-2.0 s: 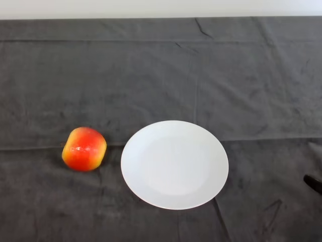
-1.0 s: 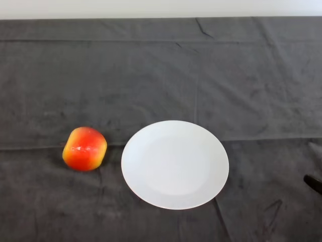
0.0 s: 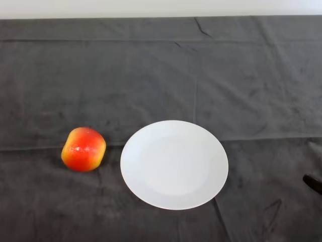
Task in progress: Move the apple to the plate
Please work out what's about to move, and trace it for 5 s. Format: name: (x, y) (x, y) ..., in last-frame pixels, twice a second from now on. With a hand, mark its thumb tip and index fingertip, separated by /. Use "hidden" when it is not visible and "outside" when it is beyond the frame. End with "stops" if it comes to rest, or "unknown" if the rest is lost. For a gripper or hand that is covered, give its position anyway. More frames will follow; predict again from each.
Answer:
red and yellow apple: (84, 149) (84, 149) (84, 149) (84, 149) (84, 149) (87, 150) (86, 150) (82, 140) (85, 135) (85, 130) (105, 114)
left robot hand: outside outside (35, 117)/(0, 43) (80, 128)/(5, 35) (111, 134)/(56, 30) (127, 161)/(95, 58) (125, 164)/(103, 64) (100, 177)/(85, 82) (100, 160)/(104, 115) (100, 156)/(105, 109) (122, 143)/(124, 89)

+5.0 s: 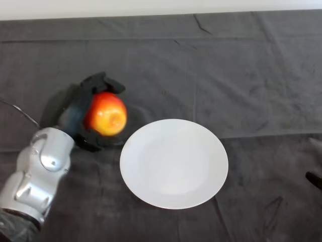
red and yellow apple: (105, 114) (145, 136) (153, 171) (152, 180) (162, 173) (195, 169) (196, 152) (184, 165) (166, 172) (191, 156) (195, 161)
left robot hand: (122, 143)/(124, 89) (157, 166)/(171, 111) (158, 204)/(186, 152) (155, 213)/(187, 165) (147, 226)/(191, 134) (143, 216)/(180, 118) (148, 183)/(157, 76) (127, 142)/(102, 27) (86, 109)/(15, 0) (28, 84)/(0, 0) outside

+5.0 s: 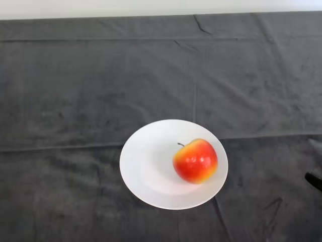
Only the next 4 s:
red and yellow apple: (195, 161) (176, 164) (176, 171) (176, 171) (179, 171) (175, 175) (174, 168) (182, 173) (179, 169)

